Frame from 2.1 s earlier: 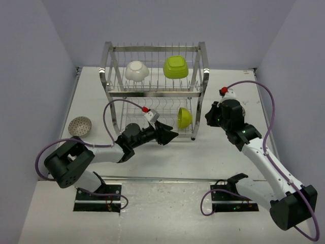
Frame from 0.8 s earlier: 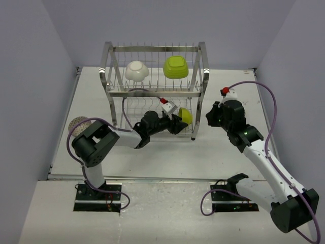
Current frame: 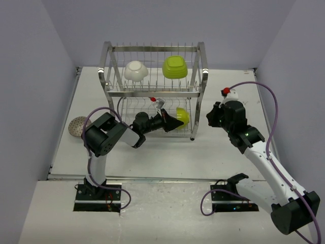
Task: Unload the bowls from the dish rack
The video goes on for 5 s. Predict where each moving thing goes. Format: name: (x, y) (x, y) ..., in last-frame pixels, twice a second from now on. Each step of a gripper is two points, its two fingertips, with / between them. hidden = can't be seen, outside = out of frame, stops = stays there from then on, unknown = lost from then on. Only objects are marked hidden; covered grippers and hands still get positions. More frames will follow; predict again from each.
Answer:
round lime-green bowl: (182, 117) (182, 118) (183, 117) (184, 116) (184, 116) (185, 118) (184, 124) (182, 131) (179, 138) (151, 140) hidden
robot's left gripper: (182, 122)/(183, 122) (183, 120)/(183, 120) (185, 118)/(185, 118) (186, 117)/(186, 117) (186, 117)/(186, 117) (189, 116)/(189, 116) (184, 120)/(184, 120) (182, 132)/(182, 132) (183, 146)/(183, 147) (154, 144)/(154, 144) (126, 130)/(126, 130)

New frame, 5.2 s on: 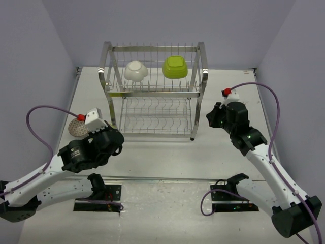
round lime-green bowl: hidden (79, 129) (75, 121) (80, 125) stops
robot's left gripper: (115, 130)/(116, 130) (93, 124)/(94, 124) (84, 116)/(85, 116) (87, 117)/(88, 117) (87, 118)/(88, 118) (88, 121)/(88, 121) (88, 121)/(89, 121) (85, 118)/(89, 116) (62, 71)/(68, 67) (99, 38)/(103, 36) (106, 29)/(110, 27)
robot's right gripper: (207, 115)/(207, 115) (207, 115)/(207, 115) (207, 114)/(207, 114) (208, 114)/(208, 114) (209, 114)/(209, 114) (212, 113)/(212, 113) (213, 114)/(213, 114) (218, 108)/(218, 107) (221, 71)/(222, 71) (193, 55)/(194, 55) (182, 59)/(184, 59)

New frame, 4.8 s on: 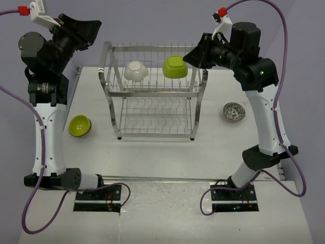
robot's left gripper: (94, 24)/(99, 22) (123, 37)/(127, 36) (145, 45)/(149, 44) (156, 53)/(158, 52) (159, 57)/(161, 56) (166, 57)/(171, 56) (165, 57)/(169, 56) (164, 57)/(167, 57) (161, 57)/(164, 56) (158, 58)/(163, 57) (158, 58)/(162, 57)
robot's right gripper: (184, 58)/(186, 58) (171, 65)/(174, 64) (170, 68)/(173, 67) (176, 59)/(179, 59) (179, 56)/(183, 56) (181, 56)/(186, 56) (181, 56)/(187, 56) (182, 56)/(188, 56) (174, 58)/(189, 59) (173, 59)/(188, 60) (173, 61)/(187, 62)

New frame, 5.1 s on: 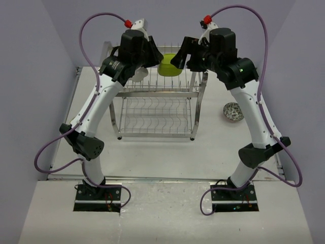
square green bowl with white inside: (170, 65) (168, 65) (163, 60) (163, 60) (163, 59) (164, 57) (166, 48) (204, 44) (244, 73) (237, 96) (238, 102)
white bowl: (136, 72) (136, 71) (135, 69) (135, 69) (135, 68) (134, 66) stops
robot's left gripper: (158, 58)/(162, 57) (156, 59)/(159, 58) (151, 62)/(154, 61) (151, 62)/(154, 61) (150, 63)/(153, 62) (153, 67)/(157, 66) (154, 66)/(159, 65) (159, 44)/(162, 44) (154, 49)/(154, 49) (137, 58)/(137, 58) (133, 64)/(133, 64)
robot's right gripper: (172, 61)/(187, 63) (169, 60)/(186, 64) (164, 63)/(180, 67) (159, 62)/(170, 64) (159, 57)/(160, 57) (160, 55)/(160, 55) (162, 46)/(162, 47) (194, 41)/(195, 41) (231, 72)/(232, 73) (228, 92)/(228, 92) (228, 99)/(229, 99)

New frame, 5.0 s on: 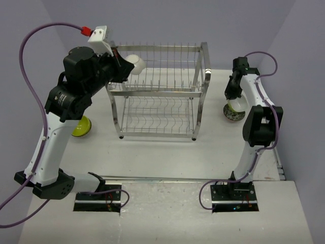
square green bowl with white inside: (238, 103) (236, 110) stops
robot's left gripper: (133, 65)/(133, 65) (132, 67)/(132, 67) (133, 67)/(133, 67) (137, 68)/(137, 68) (136, 65)/(136, 65) (135, 54)/(135, 54) (134, 55)/(134, 55) (131, 58)/(131, 58) (133, 60)/(133, 60) (139, 62)/(139, 62) (142, 63)/(142, 63)
robot's right gripper: (228, 99)/(229, 100) (226, 107)/(227, 107) (225, 107)/(227, 108) (225, 97)/(232, 99) (228, 74)/(238, 78) (225, 45)/(225, 45) (205, 51)/(205, 51) (203, 51)/(203, 51) (184, 52)/(184, 52) (161, 70)/(161, 70) (153, 72)/(157, 72)

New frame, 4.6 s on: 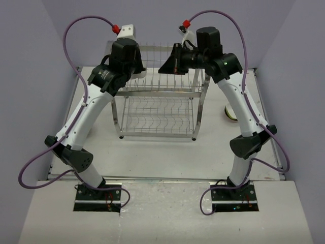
white bowl: (135, 69) (135, 69) (135, 69) (136, 70) (135, 69) (133, 69) (132, 68) (132, 68) (131, 68) (128, 66) (127, 65)
robot's left gripper: (140, 62)/(140, 62) (141, 63)/(141, 63) (137, 63)/(137, 63) (129, 59)/(130, 59) (123, 63)/(130, 62) (117, 64)/(123, 63) (117, 64)/(122, 63) (118, 64)/(124, 63) (117, 64)/(122, 62) (114, 64)/(118, 63) (114, 64)/(117, 63)
robot's right gripper: (159, 71)/(160, 71) (152, 73)/(156, 74) (151, 74)/(155, 74) (149, 74)/(157, 75) (149, 74)/(157, 75) (148, 73)/(157, 74) (143, 70)/(149, 71) (139, 68)/(144, 71) (138, 68)/(144, 71) (133, 70)/(138, 72) (130, 65)/(132, 68)

